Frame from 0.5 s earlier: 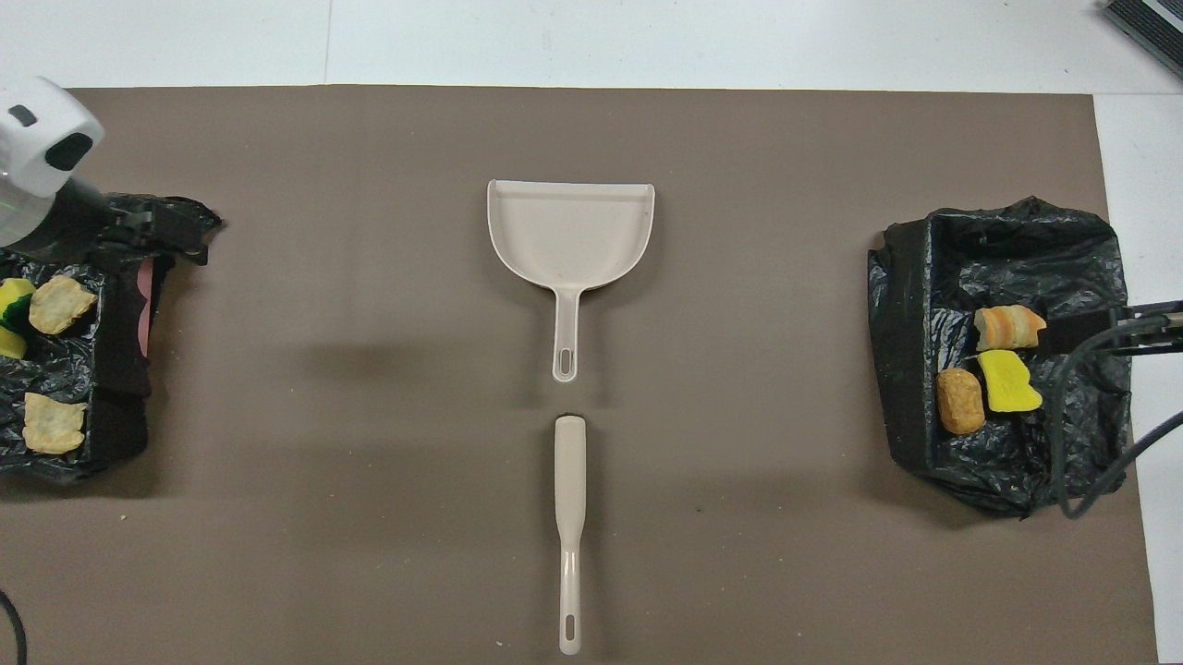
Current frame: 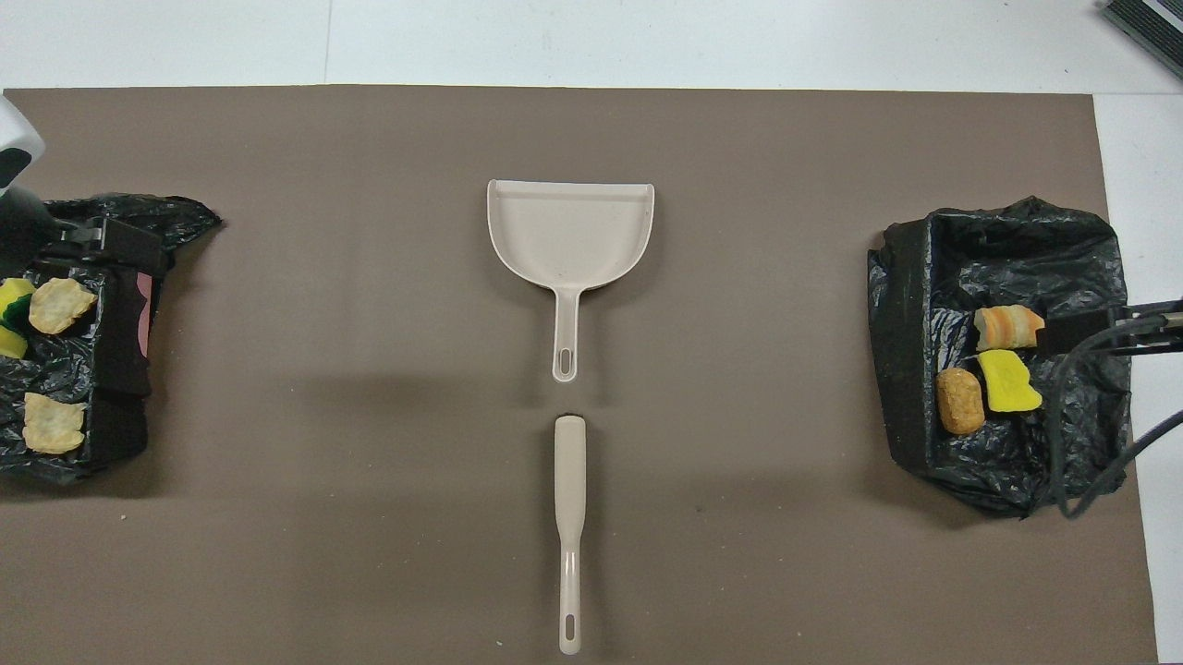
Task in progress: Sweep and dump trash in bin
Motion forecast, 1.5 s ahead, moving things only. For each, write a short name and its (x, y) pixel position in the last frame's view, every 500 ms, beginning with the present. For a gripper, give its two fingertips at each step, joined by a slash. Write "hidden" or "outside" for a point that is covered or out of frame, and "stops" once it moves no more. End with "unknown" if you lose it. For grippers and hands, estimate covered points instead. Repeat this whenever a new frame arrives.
left gripper: (161, 255)/(163, 246) (126, 306)/(128, 297) (124, 320)/(126, 310) (124, 320)/(126, 310)

